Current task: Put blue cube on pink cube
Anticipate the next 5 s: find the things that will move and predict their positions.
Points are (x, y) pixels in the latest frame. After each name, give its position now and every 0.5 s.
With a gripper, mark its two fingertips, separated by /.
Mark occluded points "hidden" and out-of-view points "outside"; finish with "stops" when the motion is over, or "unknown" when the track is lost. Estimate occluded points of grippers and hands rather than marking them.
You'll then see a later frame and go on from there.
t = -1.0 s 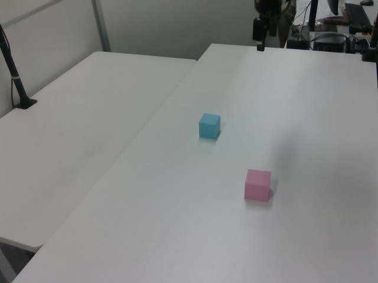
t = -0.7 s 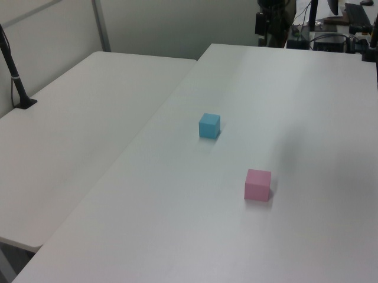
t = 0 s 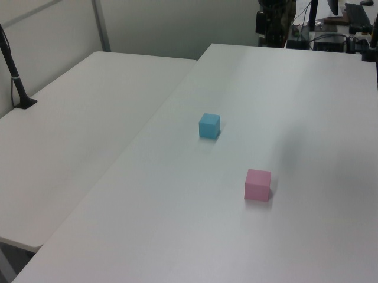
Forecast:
blue cube: (210, 126) (210, 126) (210, 126) (210, 126) (210, 126) (210, 126) (210, 126) (210, 126) (210, 126) (209, 124) (206, 105)
gripper: (276, 31)/(264, 44) (276, 31)/(264, 44) (276, 31)/(264, 44) (273, 34)/(262, 47) (257, 52)/(247, 63) (253, 50)/(242, 60) (245, 49)/(234, 59) (215, 96)/(205, 108) (214, 114)/(205, 128) (213, 121)/(206, 133) (207, 102)/(200, 111)

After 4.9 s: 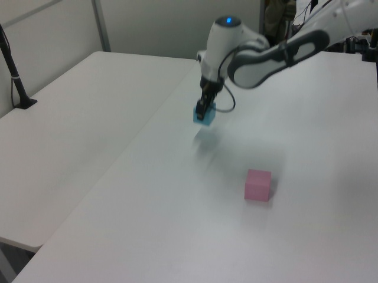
blue cube: (204, 113) (221, 61) (237, 65) (252, 90) (261, 128) (265, 146) (260, 162) (260, 169) stops
gripper: (207, 110)/(200, 120) (224, 56)/(215, 64) (240, 63)/(232, 71) (253, 88)/(248, 97) (262, 125)/(259, 137) (266, 143)/(263, 156) (261, 159)/(257, 173) (262, 163)/(256, 179) (261, 154)/(253, 175) (259, 87)/(246, 102) (278, 45)/(269, 58)

